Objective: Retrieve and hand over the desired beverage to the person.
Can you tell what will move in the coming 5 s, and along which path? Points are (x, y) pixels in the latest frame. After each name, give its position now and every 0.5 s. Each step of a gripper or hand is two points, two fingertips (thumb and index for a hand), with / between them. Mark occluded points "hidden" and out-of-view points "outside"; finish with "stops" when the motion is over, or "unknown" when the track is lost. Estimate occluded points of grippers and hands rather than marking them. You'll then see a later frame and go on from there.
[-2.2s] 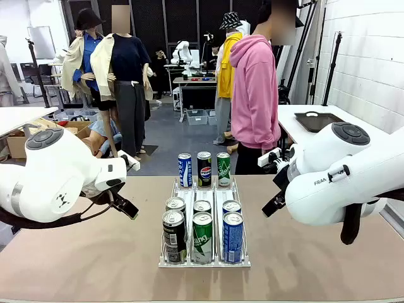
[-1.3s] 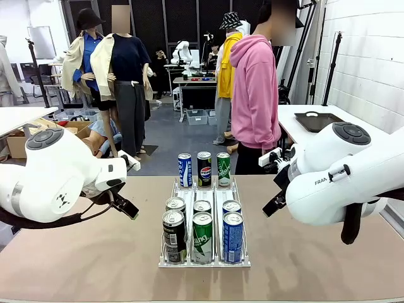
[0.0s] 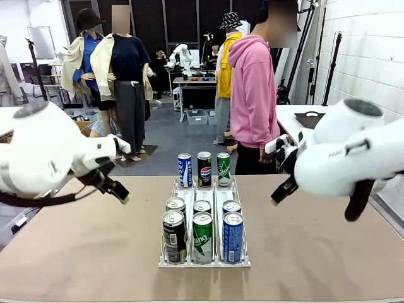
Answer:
dark brown tray: (324, 122) (324, 122) (324, 122) (324, 122) (322, 120) (307, 111) (271, 117) (237, 125) (216, 138) (209, 145) (204, 149)
hand on the left: (273, 158)/(268, 163) (275, 152)/(271, 158) (278, 144)/(274, 150) (324, 122)/(328, 130) (325, 120)/(330, 128) (300, 107)/(304, 116) (251, 107)/(252, 123) (207, 111)/(202, 130) (185, 129)/(175, 141) (179, 138)/(169, 149) (174, 140)/(163, 152)
hand on the right: outside outside outside (303, 103)/(301, 108) (314, 100)/(311, 107) (308, 90)/(307, 101) (285, 96)/(291, 109) (262, 104)/(273, 119) (248, 118)/(257, 134) (242, 125)/(252, 142) (237, 128)/(247, 145)
robot's left gripper: (126, 202)/(107, 191) (98, 163)/(85, 163) (59, 140)/(50, 152) (35, 132)/(35, 148) (29, 129)/(30, 145) stops
robot's right gripper: (292, 189)/(273, 202) (317, 159)/(302, 165) (358, 144)/(357, 137) (385, 143)/(392, 132) (389, 143)/(395, 131) stops

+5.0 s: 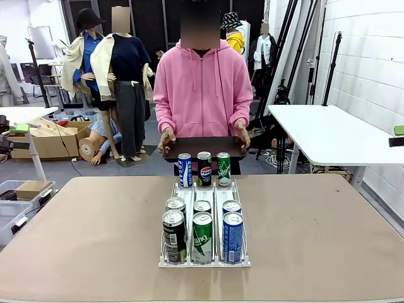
blue and white Pocari Sweat can: (185, 170) (185, 170) (185, 170) (185, 170) (183, 162) (180, 154) (178, 139) (176, 120) stops
hand on the left: (174, 140)/(163, 152) (178, 138)/(164, 149) (181, 137)/(165, 147) (184, 136)/(166, 144) (186, 140)/(168, 149) (187, 144)/(170, 154) (187, 137)/(171, 148) (185, 119)/(170, 128) stops
hand on the right: (237, 128)/(247, 145) (240, 135)/(248, 148) (242, 142)/(250, 150) (244, 150)/(251, 152) stops

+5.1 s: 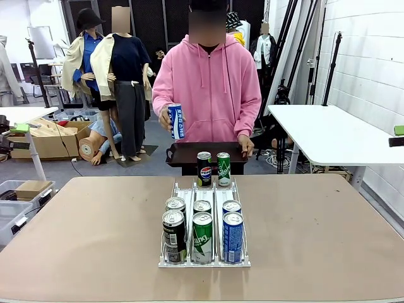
blue and white Pocari Sweat can: (176, 121) (179, 144) (182, 160) (184, 167) stops
hand on the left: (185, 120)/(170, 129) (188, 141)/(173, 152) (186, 152)/(171, 165) (178, 150)/(161, 164) (174, 149)/(159, 162) (173, 148)/(160, 158) (173, 148)/(161, 157) (175, 148)/(163, 156) stops
robot's right gripper: (389, 143)/(395, 131) (389, 143)/(395, 131) (389, 143)/(395, 131) (389, 143)/(394, 131) (375, 141)/(380, 129) (353, 140)/(352, 131) (333, 139)/(328, 131) (317, 145)/(306, 143) (289, 159)/(272, 162) (266, 179)/(244, 185) (258, 193)/(234, 202)

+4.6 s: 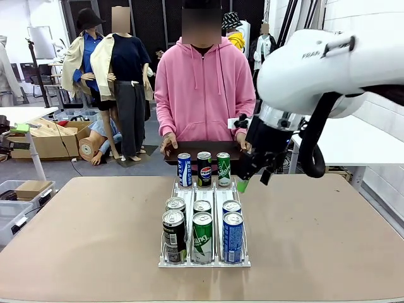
blue Pocari Sweat can: (232, 238) (232, 238) (232, 238) (232, 238) (232, 238) (232, 238) (232, 238) (233, 238) (236, 234) (251, 212) (276, 186)
blue Pocari Sweat can: (231, 224) (231, 224) (231, 224) (231, 224) (231, 224) (231, 224) hidden hidden hidden (234, 239) (235, 238)
robot's right gripper: (263, 183)/(240, 189) (256, 197)/(232, 206) (247, 213)/(223, 224) (246, 216)/(222, 229) (245, 217)/(221, 230) (243, 220)/(220, 234) (239, 224)/(223, 233) (239, 224)/(224, 233) (239, 224)/(224, 233) (248, 205)/(232, 213) (286, 172)/(269, 179)

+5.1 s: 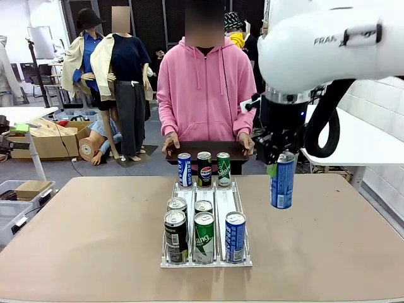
dark brown tray: (207, 153) (208, 152) (208, 152) (208, 152) (208, 152) (208, 145) (209, 137) (209, 151) (209, 168) (209, 169) (208, 171)
blue Pocari Sweat can: (282, 180) (315, 164) (331, 163) (343, 165) (354, 168) (357, 169) (357, 169) (357, 169) (357, 169) (356, 169) (343, 154)
hand on the left: (179, 147)/(166, 155) (179, 147)/(167, 155) (179, 147)/(167, 154) (180, 147)/(167, 154) (180, 146)/(167, 154) (179, 139)/(165, 148) (174, 129)/(160, 141) (169, 143)/(149, 154) (163, 158)/(142, 171) (162, 159)/(142, 174) (161, 161)/(142, 175)
hand on the right: (246, 148)/(252, 153) (246, 148)/(252, 153) (246, 147)/(253, 153) (247, 147)/(253, 152) (247, 146)/(254, 152) (248, 139)/(254, 146) (252, 126)/(261, 138) (262, 135)/(272, 151) (267, 147)/(278, 166) stops
robot's right gripper: (289, 167)/(272, 174) (322, 146)/(305, 153) (357, 151)/(341, 157) (365, 154)/(349, 161) (364, 154)/(349, 161) (364, 154)/(349, 161) (364, 154)/(349, 161) (364, 154)/(349, 161) (364, 154)/(349, 161) (364, 154)/(348, 161) (351, 140)/(335, 147)

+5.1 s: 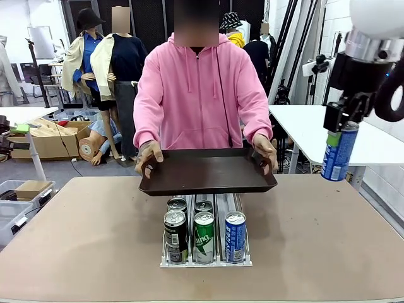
blue Pocari Sweat can: (340, 151) (298, 138) (265, 135) (241, 137) (232, 144) (228, 150) (228, 155) stops
hand on the left: (161, 161)/(142, 175) (153, 161)/(143, 177) (149, 162)/(143, 177) (147, 162)/(142, 177) (146, 161)/(141, 177) (146, 160)/(141, 177) (146, 159)/(142, 177) (146, 159)/(143, 177) stops
hand on the right: (266, 150)/(276, 169) (266, 152)/(277, 171) (266, 156)/(277, 171) (268, 161)/(277, 172) (270, 161)/(277, 171) (271, 161)/(278, 171) (271, 161)/(278, 171) (272, 161)/(279, 171) stops
robot's right gripper: (345, 136)/(330, 143) (301, 123)/(288, 130) (267, 117)/(254, 124) (243, 124)/(231, 130) (235, 131)/(224, 136) (232, 140)/(222, 146) (231, 145)/(221, 150) (234, 138)/(219, 144) (239, 127)/(222, 135) stops

